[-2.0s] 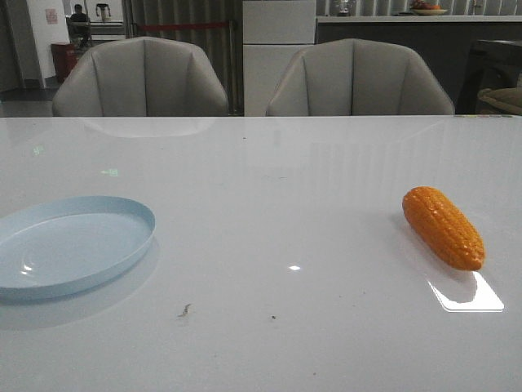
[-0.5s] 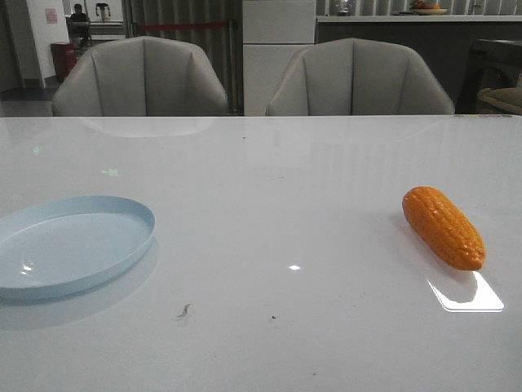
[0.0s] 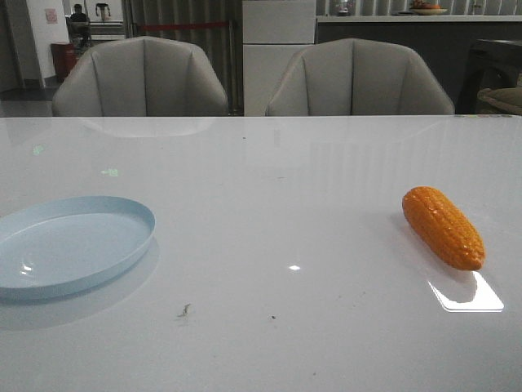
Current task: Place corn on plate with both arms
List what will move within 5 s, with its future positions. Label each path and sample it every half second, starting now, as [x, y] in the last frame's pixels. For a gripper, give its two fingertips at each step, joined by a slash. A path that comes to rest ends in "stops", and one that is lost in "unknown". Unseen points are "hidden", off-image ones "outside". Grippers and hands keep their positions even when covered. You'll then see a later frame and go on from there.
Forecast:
light blue plate: [62, 247] [62, 247] [62, 247] [62, 247] [62, 247] [62, 247] [62, 247] [62, 247] [61, 247] [74, 220] [105, 163]
robot's left gripper: outside outside outside outside outside outside outside/[0, 249] outside/[2, 246] outside outside [16, 161]/[26, 160]

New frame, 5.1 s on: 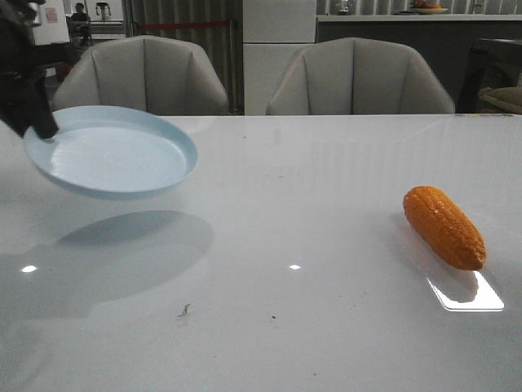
light blue plate: [111, 152] [234, 176] [246, 232] [245, 236] stops
orange corn cob: [444, 228] [444, 228] [444, 228] [444, 228] [444, 228] [444, 228] [444, 228] [444, 228] [442, 228] [437, 226] [407, 173]
robot's left gripper: [38, 144]/[47, 142] [161, 166]/[170, 164] [173, 224]/[185, 222] [156, 235]/[200, 229] [139, 109]/[179, 107] outside outside outside stops
robot's right gripper: outside outside outside outside outside outside outside [518, 93]/outside [439, 150]/[482, 155] [411, 215]/[451, 218] [417, 234]/[454, 234]

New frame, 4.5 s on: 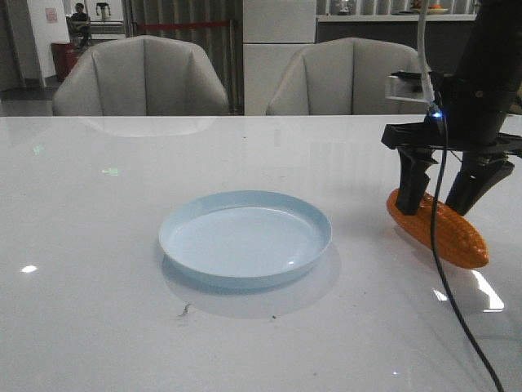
orange corn cob: [438, 228] [408, 175] [378, 122] [334, 112] [268, 173] [262, 220] [255, 225] stops
robot's right gripper: [411, 215]/[451, 218] [417, 234]/[454, 234] [400, 175]/[434, 177] [272, 84]/[306, 86] [234, 183]/[267, 180] [226, 227]/[261, 224] [219, 223]/[260, 220] [215, 95]/[255, 97] outside outside outside

